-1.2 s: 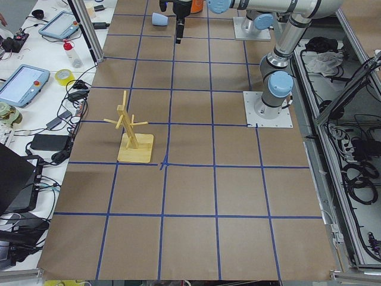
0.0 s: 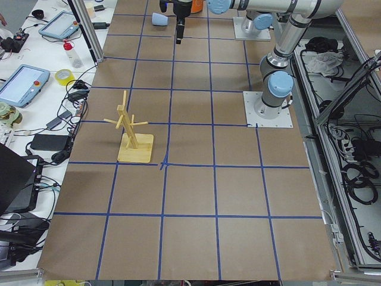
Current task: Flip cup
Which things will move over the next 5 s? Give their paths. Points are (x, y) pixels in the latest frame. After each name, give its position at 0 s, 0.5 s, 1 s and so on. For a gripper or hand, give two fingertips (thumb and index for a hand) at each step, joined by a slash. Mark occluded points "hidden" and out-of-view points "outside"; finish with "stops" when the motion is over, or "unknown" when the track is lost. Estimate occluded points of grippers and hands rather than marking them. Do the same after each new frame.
light blue cup: (160, 20) (160, 20) (160, 20) (160, 20) (160, 20) (158, 17) (159, 26) (161, 39) (164, 47) (167, 56) (168, 60)
left gripper: outside outside outside (157, 21)/(158, 16) (159, 24)/(160, 18) (158, 22)/(159, 15) (161, 30)/(160, 24) (166, 42)/(162, 37) (170, 48)/(162, 45) (173, 54)/(161, 53) (176, 57)/(162, 56)

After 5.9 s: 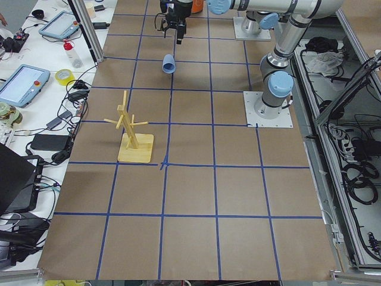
light blue cup: (169, 64) (169, 64) (169, 64) (169, 64) (169, 64) (169, 64) (169, 63) (168, 62) (168, 60) (166, 58) (160, 56)
right gripper: (179, 44)/(180, 41) (175, 52)/(176, 48) (171, 59)/(172, 55) (167, 66)/(168, 62) (168, 68)/(168, 63) (168, 68)/(168, 63) (168, 69)/(168, 64) (168, 67)/(168, 62) (167, 65)/(167, 61) (166, 62)/(166, 59) (160, 58)/(160, 55)

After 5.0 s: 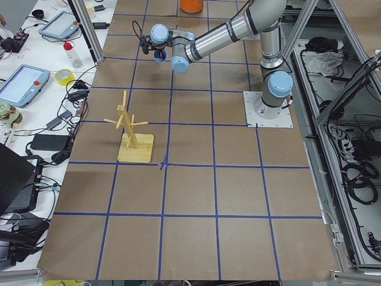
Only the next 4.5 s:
light blue cup: (160, 55) (152, 68) (144, 81) (137, 94) (136, 96) stops
right gripper: (161, 58)/(161, 55) (152, 64)/(152, 61) (145, 76)/(146, 73) (139, 88)/(140, 85) (141, 85)/(144, 79) (142, 81)/(148, 71) (153, 69)/(158, 59) (171, 48)/(173, 43) (180, 39)/(180, 36) (180, 39)/(180, 36)
person's hand: (6, 23)/(6, 26) (6, 23)/(6, 26) (6, 23)/(6, 26) (6, 23)/(6, 26) (8, 21)/(8, 24) (11, 19)/(10, 22) (15, 20)/(14, 24) (22, 24)/(20, 28) (26, 26)/(23, 30) (26, 26)/(23, 30)

